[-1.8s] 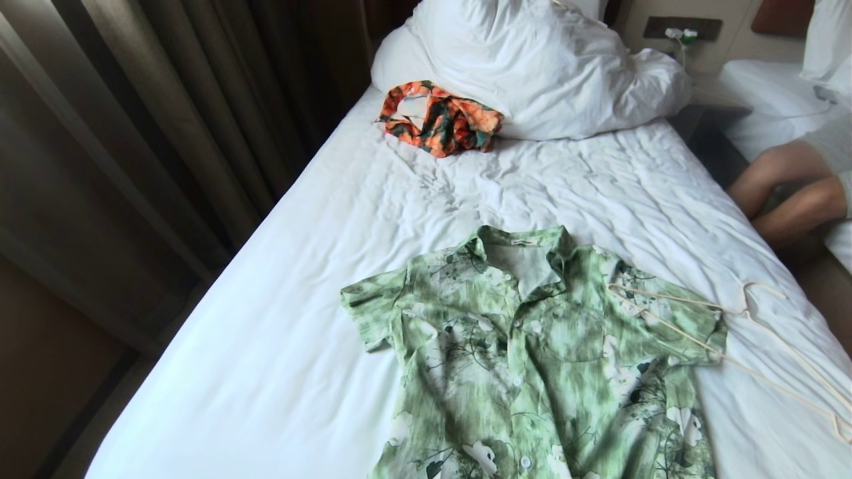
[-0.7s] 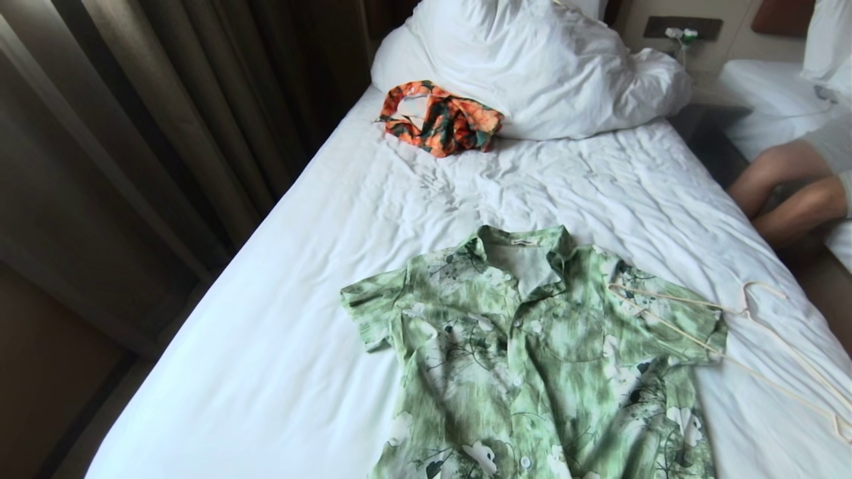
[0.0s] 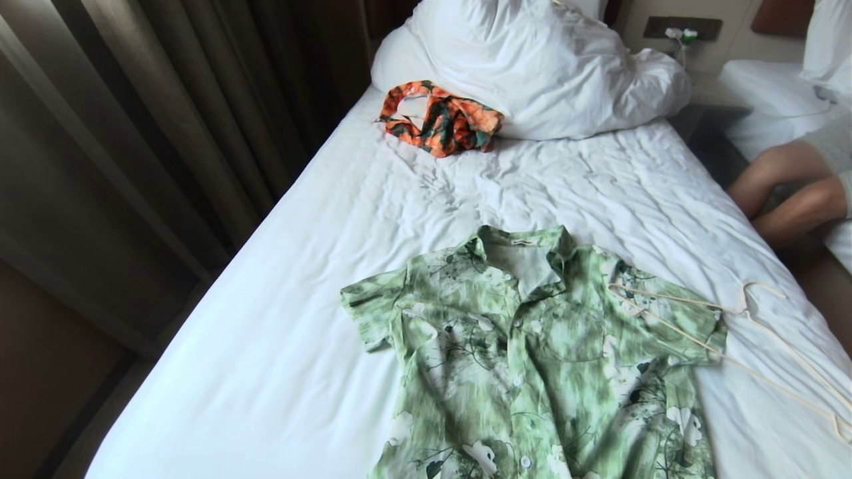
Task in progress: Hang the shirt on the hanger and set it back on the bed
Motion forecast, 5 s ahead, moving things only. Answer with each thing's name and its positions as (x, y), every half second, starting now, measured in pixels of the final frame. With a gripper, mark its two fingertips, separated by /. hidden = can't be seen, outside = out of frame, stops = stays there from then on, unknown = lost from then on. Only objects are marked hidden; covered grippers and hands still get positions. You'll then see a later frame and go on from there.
robot's right gripper: outside (797, 301)/(798, 301) (823, 310)/(824, 311) (813, 336)/(838, 351) (807, 338)/(831, 365) (797, 342)/(820, 368) (775, 338)/(791, 361) (755, 335)/(765, 359) (743, 343)/(752, 366) (737, 346)/(746, 370) (738, 353)/(743, 366)

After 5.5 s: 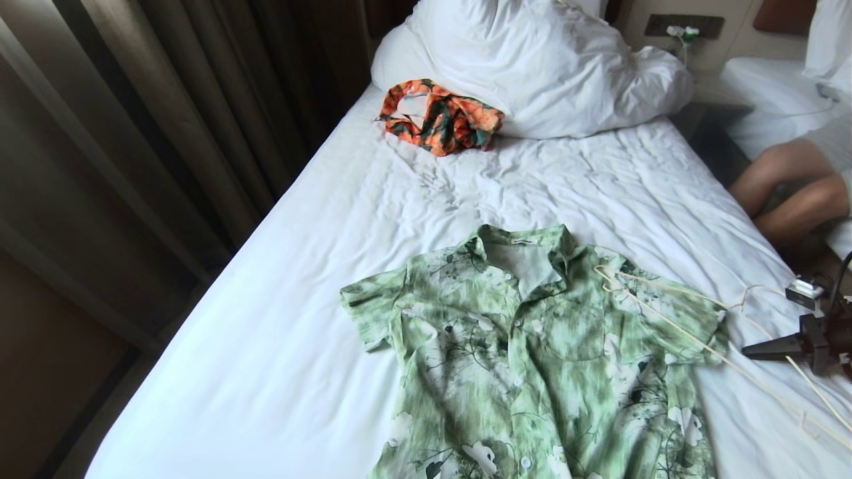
cream wire hanger: (736, 341) (756, 324) (771, 311) (779, 295) (780, 275) (756, 256) (733, 238) (723, 234) (716, 232) (717, 226) (720, 219)
robot's left gripper: outside outside outside outside outside outside outside outside outside outside (212, 378)/(213, 379)
robot's right gripper: (746, 356)/(746, 357) (771, 343)/(772, 344) (791, 329)/(791, 330) (809, 319)/(809, 318) (814, 290)/(814, 289) (785, 273)/(784, 272) (756, 258)/(755, 255) (737, 246)/(736, 243) (739, 256)/(738, 253) (739, 250)/(738, 248) (740, 239)/(739, 237)

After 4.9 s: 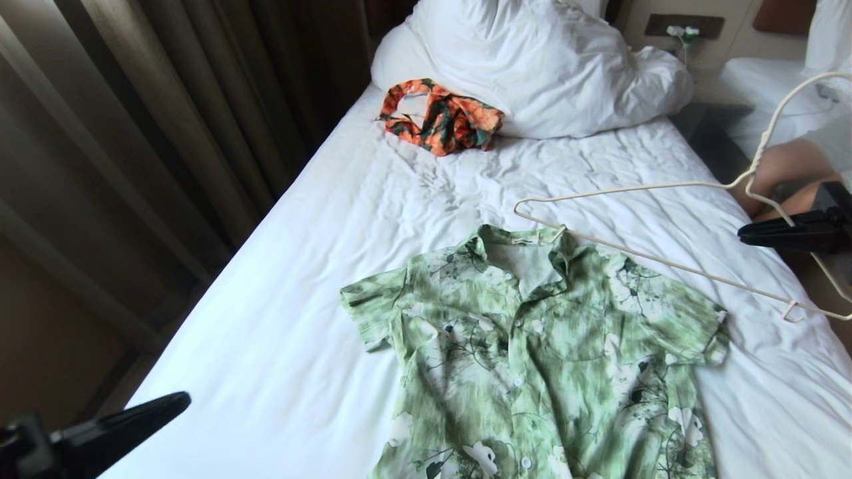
cream wire hanger: (720, 220) (719, 222) (716, 226) (734, 224) (739, 226) (740, 226) (738, 224) (734, 226) (731, 229) (728, 231) (720, 234)
robot's left gripper: (192, 398)/(193, 398) (344, 300)/(344, 301) (432, 266)/(433, 266) (463, 261)/(463, 261) (475, 258)/(490, 261) (471, 254)/(505, 261) (462, 245)/(503, 254) (454, 242)/(495, 252) (471, 248)/(476, 250) (469, 243)/(470, 244) (470, 235)/(472, 236)
robot's right gripper: (740, 240)/(739, 238) (733, 241)/(732, 239) (734, 244)/(734, 241) (750, 241)/(750, 239) (755, 243)/(754, 241) (756, 243)/(756, 240) (757, 241)/(757, 239) (757, 241)/(756, 238) (755, 242)/(755, 240) (747, 246)/(746, 244) (740, 249)/(739, 247)

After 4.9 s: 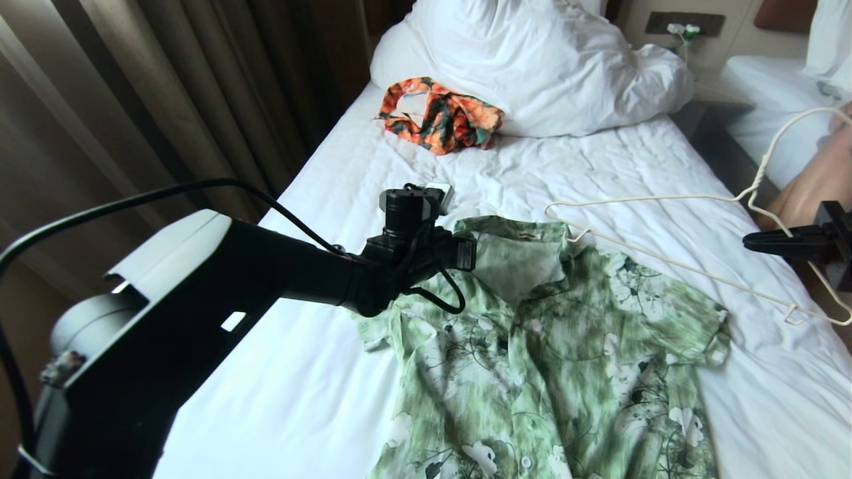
cream wire hanger: (726, 230) (704, 243) (682, 249) (677, 243) (673, 237) (671, 236) (664, 233) (643, 244) (619, 256) (604, 262) (593, 265)
robot's left gripper: (468, 240)/(470, 240) (475, 221)/(477, 221) (481, 208)/(484, 208) (485, 208)/(488, 209) (498, 202)/(501, 203) (499, 199)/(502, 200) (545, 198)/(548, 199) (589, 211)/(592, 212) (636, 232)/(641, 233) (642, 238)/(646, 240) (619, 246)/(636, 251)
robot's right gripper: (744, 246)/(743, 244) (724, 260)/(723, 257) (703, 266)/(702, 263) (700, 261)/(699, 258) (695, 255)/(693, 252) (692, 253)/(691, 250) (685, 251)/(684, 249) (668, 262)/(667, 260) (641, 277)/(640, 274) (624, 288)/(622, 285) (617, 293)/(615, 290)

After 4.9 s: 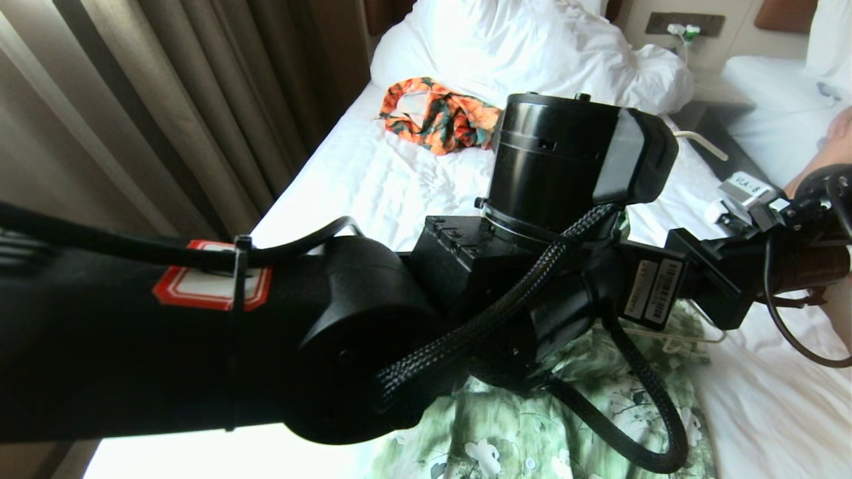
green floral shirt: (552, 354) (550, 354) (549, 352) (544, 346) (540, 346) (534, 351) (526, 358) (521, 362) stops
cream wire hanger: (594, 265) (591, 265) (586, 267) (586, 265) (580, 262) (557, 273) (546, 275) (541, 279) (538, 282) (535, 285) (531, 290)
robot's left gripper: (624, 249)/(629, 250) (603, 251)/(669, 273) (582, 270)/(674, 307) (593, 331)/(702, 391) (548, 358)/(653, 430) (459, 357)/(487, 378) (371, 271)/(383, 278) (380, 239)/(442, 287) (410, 230)/(483, 292) (451, 251)/(528, 323) (476, 253)/(553, 322)
robot's right gripper: (619, 292)/(617, 289) (614, 292)/(612, 289) (608, 293)/(607, 290) (610, 288)/(608, 284) (606, 288)/(604, 284) (586, 301)/(584, 297) (576, 307)/(573, 303) (571, 311)/(568, 307) stops

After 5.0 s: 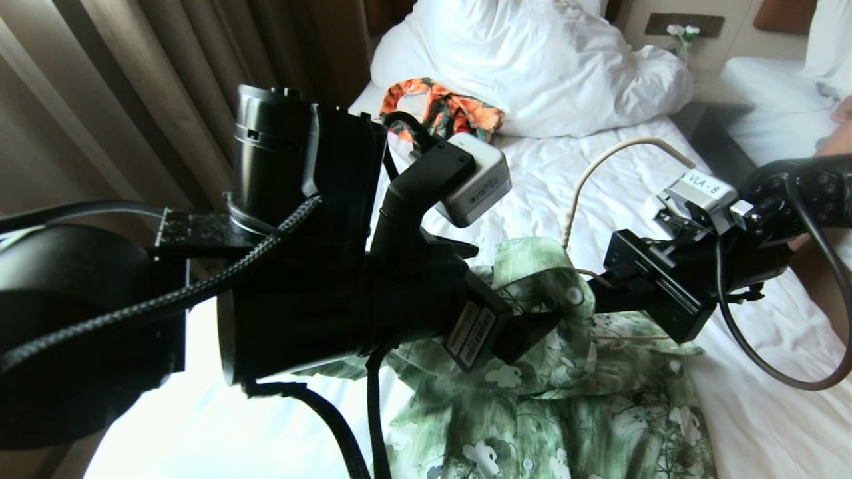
green floral shirt: (520, 366) (519, 373) (518, 379) (517, 377) (515, 374) (519, 373) (517, 360) (515, 354) (520, 360) (526, 368) (537, 385)
cream wire hanger: (531, 290) (528, 297) (524, 305) (517, 296) (509, 287) (518, 287) (507, 258) (506, 245) (514, 258) (513, 281) (514, 316)
robot's left gripper: (476, 253)/(553, 322) (502, 282)/(521, 299) (509, 288)/(514, 292) (510, 282)/(514, 285) (510, 270)/(514, 274) (523, 279)/(528, 283) (515, 245)/(521, 248) (513, 237)/(518, 240) (521, 251)/(527, 254) (523, 267)/(529, 270) (528, 307)/(533, 311)
robot's right gripper: (568, 311)/(566, 307) (568, 305)/(565, 301) (568, 304)/(565, 300) (589, 325)/(555, 276) (636, 324)/(589, 256) (727, 316)/(668, 244) (791, 307)/(745, 246) (802, 212)/(771, 203) (742, 266)/(741, 268) (753, 225)/(753, 231) (696, 214)/(696, 214)

